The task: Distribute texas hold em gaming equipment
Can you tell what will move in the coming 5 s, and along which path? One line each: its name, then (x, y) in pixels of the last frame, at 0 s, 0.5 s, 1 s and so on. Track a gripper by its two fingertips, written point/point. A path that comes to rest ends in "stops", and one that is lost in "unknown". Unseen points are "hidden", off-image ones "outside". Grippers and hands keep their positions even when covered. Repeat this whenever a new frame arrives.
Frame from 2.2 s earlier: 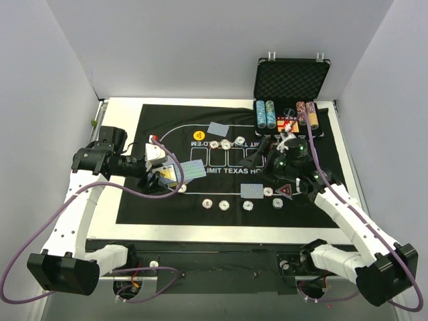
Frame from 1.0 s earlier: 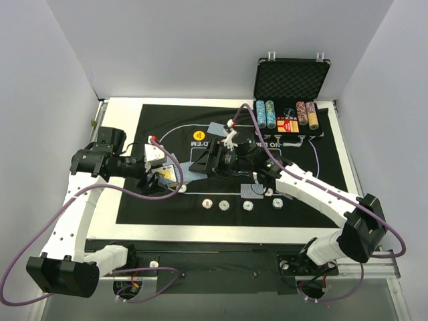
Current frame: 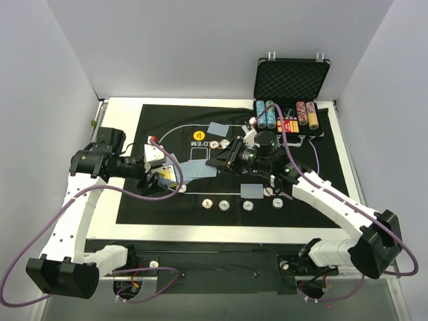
blue-backed playing card: (203, 169) (209, 164) (203, 130) (172, 147) (166, 159) stops
blue-backed playing card: (190, 171) (194, 170) (194, 170) (195, 169) (195, 169) (194, 169) (194, 169) (194, 169) (195, 170) (198, 169) (214, 151)
right gripper: (206, 162)/(207, 164) (213, 158)/(214, 159) (207, 124)/(208, 126) (177, 141)/(178, 143) (172, 139)/(182, 146) (187, 123)/(195, 137) (200, 140)/(211, 151) (197, 159)/(204, 164) (196, 168)/(197, 170) (201, 168)/(202, 169) (217, 149)/(218, 151)

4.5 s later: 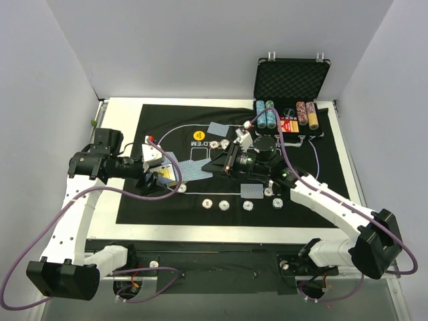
blue-backed playing card: (199, 169) (215, 149) (219, 126) (218, 125) (217, 128) stops
blue-backed playing card: (184, 171) (184, 171) (185, 171) (186, 170) (186, 170) (186, 170) (185, 170) (185, 170) (189, 170) (195, 168) (202, 166)
white poker chip: hidden hidden (240, 140) (240, 140) (241, 143) (242, 152) hidden hidden hidden hidden hidden
right gripper: (201, 168)/(202, 169) (219, 148)/(219, 149) (220, 123)/(221, 125) (219, 120)/(221, 122) (220, 123)/(229, 132) (203, 138)/(215, 145) (190, 163)/(198, 169) (181, 169)/(185, 173) (185, 167)/(186, 170) (193, 166)/(194, 168) (202, 164)/(203, 165)

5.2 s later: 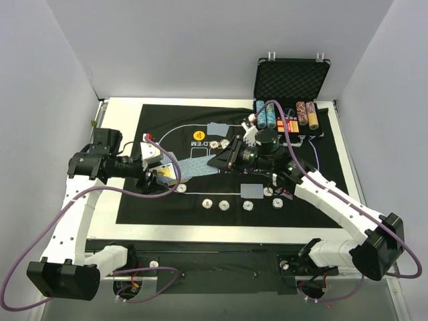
blue-backed playing card: (205, 165) (230, 158) (253, 184) (252, 187) stops
right gripper: (207, 162)/(208, 164) (234, 155)/(235, 157) (255, 180)/(256, 182) (254, 184)/(257, 186) (250, 182)/(260, 189) (217, 166)/(227, 173) (190, 162)/(199, 168) (181, 167)/(186, 171) (183, 169)/(184, 172) (191, 165)/(192, 167) (192, 164)/(193, 166)

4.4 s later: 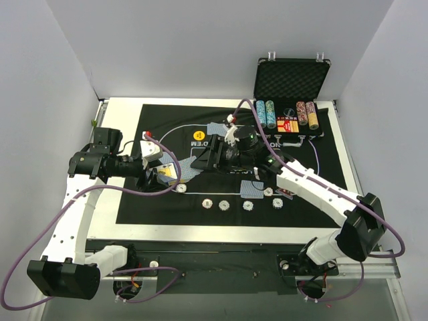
blue-backed court card: (188, 168) (189, 167) (190, 167) (190, 167) (192, 165) (196, 165) (200, 165) (203, 164) (201, 158) (206, 150) (218, 146)
red court card: hidden hidden hidden hidden hidden hidden (199, 167) (201, 168) (219, 183) (227, 185) (229, 183)
white number card: hidden hidden hidden hidden hidden hidden hidden (202, 167) (221, 184) (227, 191) (227, 191)
right gripper: (191, 165)/(192, 167) (192, 164)/(193, 166) (193, 164)/(194, 166) (191, 166)/(192, 168) (196, 165)/(197, 167) (201, 164)/(202, 166) (206, 165)/(206, 166) (208, 165)/(209, 167) (207, 159)/(207, 161) (213, 150)/(214, 152) (224, 146)/(225, 148)

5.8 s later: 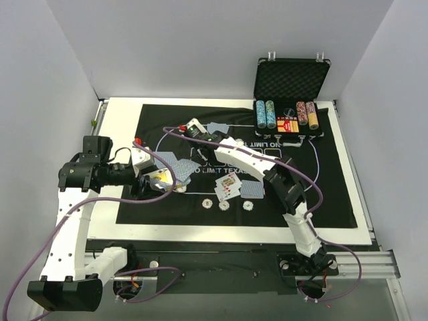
yellow playing card box: (160, 179) (160, 180) (159, 182) (158, 185) stops
blue-backed court card: (199, 159) (199, 168) (205, 178) (205, 177) (206, 177) hidden (206, 177) stops
blue-backed yellow-faced card: (186, 169) (181, 171) (183, 164) (189, 161) (198, 161) (180, 186) (183, 185) (187, 189) (205, 225) (217, 255) (217, 255)
left gripper: (156, 171)/(158, 189) (156, 172)/(158, 190) (156, 174)/(157, 192) (154, 177)/(156, 195) stops
right gripper: (200, 159)/(203, 160) (196, 167)/(204, 170) (191, 169)/(195, 170) (200, 164)/(203, 165) (211, 163)/(213, 164) (192, 182)/(195, 184) (197, 182)/(202, 187) (200, 180)/(209, 187) (208, 169)/(222, 178) (224, 158)/(239, 164) (212, 163)/(225, 166)

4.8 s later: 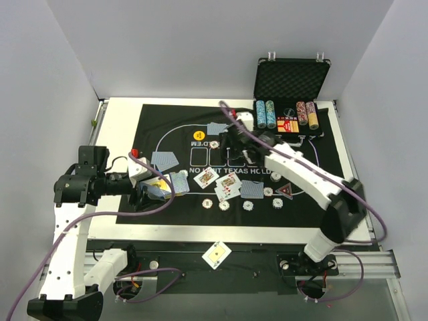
right gripper: (221, 159)/(234, 161) (194, 173)/(207, 177) (179, 178)/(191, 184) (173, 177)/(184, 184) (174, 178)/(183, 185) (173, 178)/(182, 185) (183, 175)/(189, 179) (189, 174)/(196, 178) (200, 156)/(210, 164) (199, 167)/(213, 173) (197, 178)/(215, 181)

